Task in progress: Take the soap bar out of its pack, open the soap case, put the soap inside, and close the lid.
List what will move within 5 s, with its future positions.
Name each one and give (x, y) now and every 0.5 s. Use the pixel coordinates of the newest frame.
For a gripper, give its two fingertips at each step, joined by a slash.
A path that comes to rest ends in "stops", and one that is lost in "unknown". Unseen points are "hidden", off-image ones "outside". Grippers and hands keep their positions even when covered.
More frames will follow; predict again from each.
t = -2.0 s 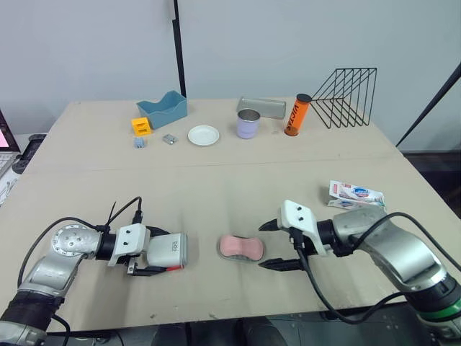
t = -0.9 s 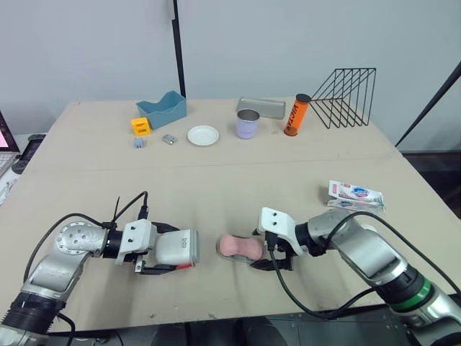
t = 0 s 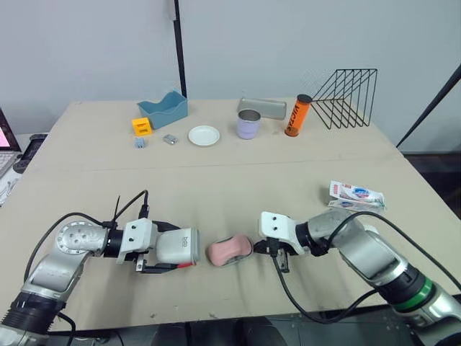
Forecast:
pink soap bar: (230, 249) (227, 249) (229, 249) (229, 249) (228, 249) (241, 244) (253, 239) (258, 235) (253, 234) (249, 228) (243, 226)
gray soap tray insert: (230, 251) (227, 251) (229, 251) (229, 251) (228, 252) (241, 247) (253, 242) (259, 238) (254, 236) (250, 231) (244, 229)
white soap case body with red strap: (178, 247) (178, 247) (175, 252) (176, 250) (177, 249) (182, 246) (186, 243) (197, 240) (217, 238) (223, 231) (234, 228)
left gripper: (184, 231)/(181, 266) (184, 231)/(181, 266) (181, 236)/(179, 271) (182, 234)/(180, 270) (183, 234)/(181, 269) (187, 231)/(186, 265) (192, 227)/(190, 261) (202, 225)/(200, 257) (222, 223)/(219, 254) (228, 216)/(225, 248) (238, 214)/(236, 245)
right gripper: (253, 246)/(253, 250) (250, 232)/(253, 265) (233, 234)/(241, 266) (230, 232)/(238, 263) (230, 234)/(238, 264) (242, 231)/(249, 258) (255, 227)/(260, 252) (261, 225)/(265, 248) (257, 223)/(260, 247) (254, 218)/(256, 242) (251, 216)/(254, 239)

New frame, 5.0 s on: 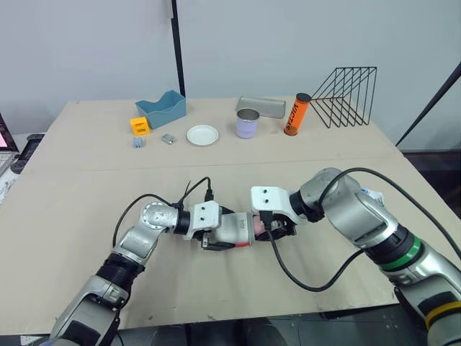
pink soap bar: (243, 226) (244, 225) (230, 225) (231, 224) (232, 223) (230, 222) (217, 220) (212, 218) stops
gray soap tray insert: (244, 229) (243, 228) (231, 226) (232, 225) (233, 224) (231, 223) (217, 222) (212, 220) stops
white soap case body with red strap: (234, 228) (233, 227) (227, 226) (228, 225) (229, 224) (227, 222) (211, 221) (207, 219) stops
left gripper: (238, 214)/(236, 245) (238, 213)/(236, 244) (231, 211)/(229, 242) (232, 210)/(230, 241) (233, 209)/(231, 241) (230, 208)/(229, 240) (213, 206)/(215, 240) (208, 204)/(210, 239) stops
right gripper: (251, 216)/(254, 239) (261, 201)/(264, 234) (272, 209)/(275, 241) (267, 213)/(270, 235) (262, 218)/(264, 230) (261, 216)/(260, 223) (273, 189)/(261, 211) (254, 196)/(243, 210) (227, 213)/(220, 212) (215, 223)/(208, 216) (210, 224)/(204, 219)

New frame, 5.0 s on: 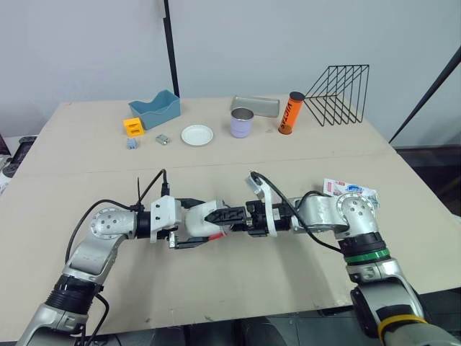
pink soap bar: (210, 218) (210, 216) (209, 216) (208, 216) (208, 216) (208, 217) (208, 218) (207, 222) (220, 216) (237, 208) (272, 202)
gray soap tray insert: (210, 219) (210, 217) (210, 217) (209, 217) (209, 218) (209, 219) (209, 220) (208, 223) (221, 217) (238, 208) (273, 201)
white soap case body with red strap: (206, 219) (205, 217) (205, 217) (204, 216) (204, 217) (204, 219) (204, 220) (203, 225) (216, 218) (233, 209) (267, 203)
left gripper: (209, 203)/(210, 239) (208, 200)/(210, 236) (208, 200)/(209, 235) (208, 200)/(208, 235) (207, 201)/(208, 236) (207, 202)/(208, 238) (206, 204)/(208, 240) (204, 210)/(206, 245) (190, 208)/(194, 240) (173, 204)/(179, 232) (189, 199)/(194, 228)
right gripper: (210, 224)/(204, 219) (210, 221)/(205, 218) (209, 220)/(204, 218) (208, 219)/(203, 218) (208, 220)/(203, 220) (208, 221)/(203, 221) (208, 222)/(203, 222) (207, 225)/(202, 229) (219, 217)/(214, 224) (235, 206)/(230, 217) (272, 193)/(272, 216)

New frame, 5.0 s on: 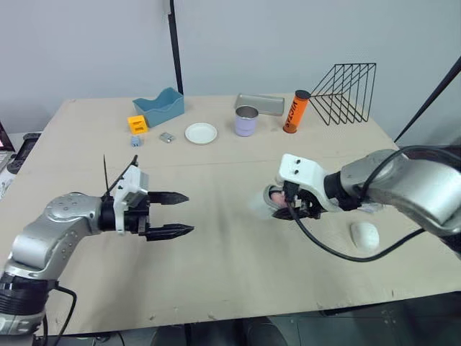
pink soap bar: (272, 202) (259, 212) (251, 212) (247, 212) (245, 211) (245, 209) (243, 209) (239, 212) (234, 215) (234, 221) (238, 227)
gray soap tray insert: (273, 201) (260, 211) (251, 212) (247, 211) (246, 210) (246, 208) (244, 208) (239, 211) (234, 214) (234, 220) (238, 227)
white soap case body with red strap: (267, 203) (256, 214) (247, 216) (243, 216) (241, 215) (242, 213) (241, 212) (237, 215) (233, 219) (233, 225) (237, 232)
left gripper: (189, 199)/(194, 228) (217, 195)/(223, 230) (232, 195)/(238, 230) (240, 197)/(246, 226) (241, 199)/(247, 223) (241, 200)/(246, 221) (241, 200)/(246, 221) (234, 204)/(241, 224) (228, 208)/(236, 228) (227, 214)/(236, 235) (231, 219)/(239, 242)
right gripper: (272, 193)/(272, 216) (261, 203)/(264, 226) (251, 204)/(254, 227) (246, 204)/(249, 226) (243, 203)/(246, 225) (242, 200)/(245, 223) (241, 200)/(244, 223) (273, 191)/(269, 214) (305, 181)/(294, 206) (350, 184)/(330, 204) (385, 202)/(359, 212)

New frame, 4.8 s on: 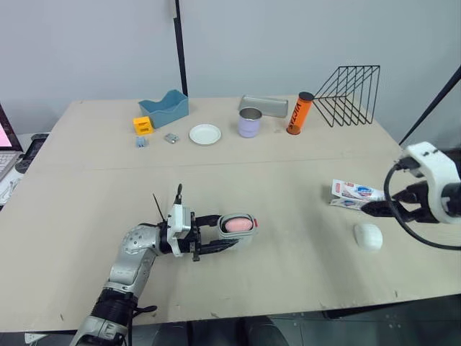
pink soap bar: (238, 226) (238, 229) (237, 232) (237, 232) (237, 231) (242, 227) (249, 226) (251, 229) (254, 227) (261, 225) hidden
gray soap tray insert: (238, 226) (238, 228) (237, 231) (237, 231) (237, 230) (242, 226) (249, 226) (251, 228) (254, 227) (261, 224) hidden
white soap case body with red strap: (237, 231) (236, 233) (236, 235) (236, 236) (236, 235) (241, 230) (248, 230) (249, 233) (253, 231) (259, 228) (262, 228)
white soap case lid: (369, 237) (369, 237) (369, 238) (370, 239) (372, 238) (351, 208) (325, 182) (296, 190) (272, 210) (268, 217) (268, 217)
left gripper: (230, 218)/(239, 241) (231, 221)/(239, 243) (231, 223)/(238, 246) (231, 224)/(238, 246) (232, 223)/(239, 245) (236, 218)/(243, 240) (243, 217)/(250, 240) (245, 220)/(251, 242) (250, 218)/(256, 239) (257, 217)/(262, 237) (259, 217)/(264, 236)
right gripper: (389, 197)/(361, 208) (380, 210)/(357, 219) (371, 222)/(354, 229) (363, 226)/(347, 232) (366, 225)/(352, 233) (346, 196)/(334, 209) (321, 170)/(310, 190) (290, 177)/(285, 202) (264, 197)/(264, 224) (260, 204)/(261, 231) (261, 204)/(262, 230)

